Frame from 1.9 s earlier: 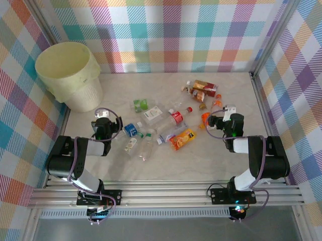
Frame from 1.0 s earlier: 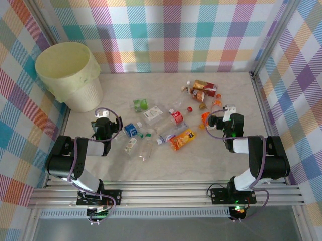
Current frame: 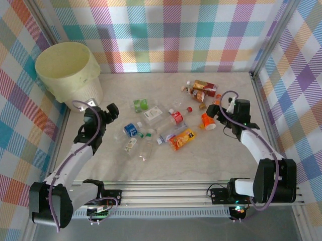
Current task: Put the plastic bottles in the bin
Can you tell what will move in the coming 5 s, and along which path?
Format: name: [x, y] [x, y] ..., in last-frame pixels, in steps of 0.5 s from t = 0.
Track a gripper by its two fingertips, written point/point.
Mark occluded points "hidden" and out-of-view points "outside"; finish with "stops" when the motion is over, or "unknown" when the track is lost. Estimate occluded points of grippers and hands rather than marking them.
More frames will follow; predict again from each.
orange-label bottle with gold cap: [207, 117] [207, 117] [206, 117] [205, 114] [200, 109] [184, 105] [176, 107] [172, 107] [154, 105] [126, 88] [96, 69]
robot's left gripper: [96, 115]/[112, 106] [99, 120]/[113, 111] [101, 121]/[115, 111] [105, 123]/[119, 114] [118, 116]/[131, 110] [161, 107]/[170, 104] [175, 102]/[181, 100] [175, 101]/[180, 99] [152, 98]/[160, 95] [96, 86]/[106, 81] [67, 60]/[79, 54]
robot's right gripper: [210, 109]/[223, 116] [201, 112]/[215, 118] [203, 118]/[214, 120] [199, 120]/[209, 122] [198, 112]/[207, 113] [179, 111]/[185, 111] [173, 113]/[177, 112] [172, 115]/[180, 112] [180, 111]/[193, 109] [185, 105]/[200, 106] [183, 100]/[199, 103]

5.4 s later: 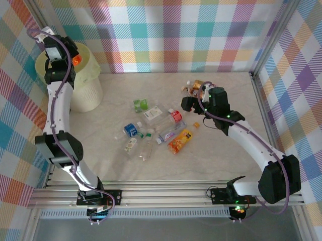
orange-label bottle with gold cap: [72, 54] [72, 59] [76, 64] [80, 66] [86, 66] [92, 64] hidden hidden hidden hidden hidden
white bin with yellow liner: [71, 77] [71, 77] [73, 77] [77, 79] [81, 81] [84, 81] stops
robot's left gripper: [54, 47]/[64, 41] [59, 54]/[68, 48] [70, 64]/[78, 58] [77, 71]/[84, 64] [85, 69]/[91, 61] [92, 66]/[100, 58] [86, 57]/[99, 48] [87, 60]/[99, 53] [92, 92]/[104, 85] [94, 103]/[107, 95] [101, 105]/[111, 97]
robot's right gripper: [183, 101]/[199, 103] [182, 103]/[197, 105] [179, 104]/[193, 107] [178, 104]/[192, 108] [178, 105]/[192, 109] [180, 105]/[194, 110] [197, 103]/[212, 110] [208, 109]/[224, 116] [209, 108]/[224, 113] [211, 108]/[223, 111] [214, 111]/[222, 114]

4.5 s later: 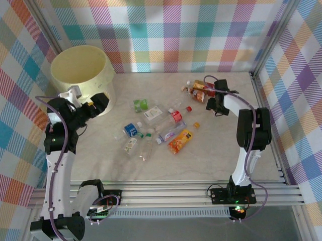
clear bottle with orange cap: hidden hidden hidden [175, 108] [169, 108] [164, 109] [154, 106] [135, 95] [102, 65] [77, 59] hidden
robot's left gripper: [94, 103]/[107, 95] [101, 105]/[112, 97] [123, 103]/[134, 97] [151, 103]/[162, 99] [159, 103]/[171, 97] [165, 109]/[173, 104] [159, 110]/[167, 106] [135, 90]/[142, 86] [92, 52]/[100, 47] [62, 53]/[71, 48] [51, 61]/[60, 55]
robot's right gripper: [211, 108]/[223, 111] [214, 111]/[222, 114] [210, 114]/[218, 116] [183, 113]/[189, 113] [169, 116]/[175, 114] [165, 118]/[171, 115] [163, 120]/[173, 115] [170, 116]/[184, 111] [174, 115]/[188, 114] [174, 116]/[188, 114] [175, 114]/[190, 111]

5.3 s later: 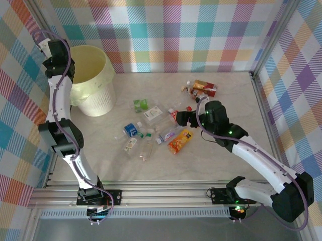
yellow-orange label juice bottle: [183, 139] [183, 139] [183, 139] [183, 139] [183, 139] [183, 140] [186, 142] [186, 140] [179, 124] [166, 112] [154, 108]
robot's left gripper: [49, 64]/[59, 57] [49, 69]/[63, 58] [57, 62]/[71, 47] [94, 72]/[106, 63] [106, 91]/[119, 83] [106, 97]/[119, 90] [106, 99]/[120, 91] [112, 99]/[123, 91] [135, 108]/[146, 101] [152, 110]/[162, 104] [155, 105]/[163, 101]
robot's right gripper: [178, 114]/[194, 112] [189, 116]/[207, 118] [189, 120]/[206, 123] [184, 137]/[200, 141] [175, 140]/[190, 149] [171, 143]/[185, 154] [178, 147]/[187, 155] [180, 148]/[188, 152] [176, 140]/[186, 141] [161, 125]/[169, 123] [152, 127]/[159, 124]

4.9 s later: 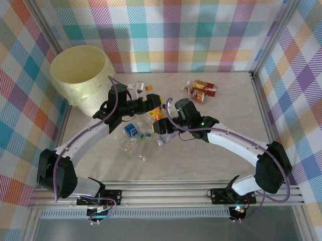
yellow-orange label juice bottle: [154, 108] [153, 109] [150, 110] [138, 104] [108, 74] [82, 47] [74, 54] [80, 62] hidden hidden hidden
robot's left gripper: [155, 105]/[163, 101] [155, 104]/[162, 102] [151, 104]/[158, 102] [136, 96]/[145, 94] [99, 65]/[110, 61] [65, 33]/[78, 28] [55, 41]/[65, 35] [72, 53]/[82, 49] [76, 62]/[89, 56] [74, 59]/[88, 51] [77, 49]/[92, 39]
robot's right gripper: [153, 127]/[160, 124] [151, 128]/[158, 126] [151, 128]/[163, 124] [161, 120]/[177, 115] [167, 118]/[184, 114] [167, 117]/[184, 113] [168, 119]/[185, 115] [170, 121]/[187, 117] stops

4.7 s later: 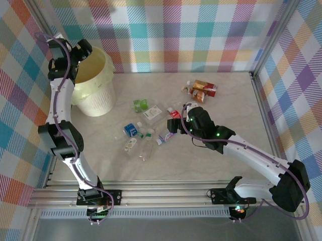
robot's left gripper: [71, 54]/[86, 44] [88, 48]/[103, 39] [121, 78]/[138, 74] [118, 108]/[136, 105] [118, 121]/[135, 121] [118, 125]/[133, 126] [119, 130]/[133, 129] [117, 129]/[131, 126] [116, 130]/[131, 128] [116, 134]/[132, 132] [117, 131]/[131, 130]

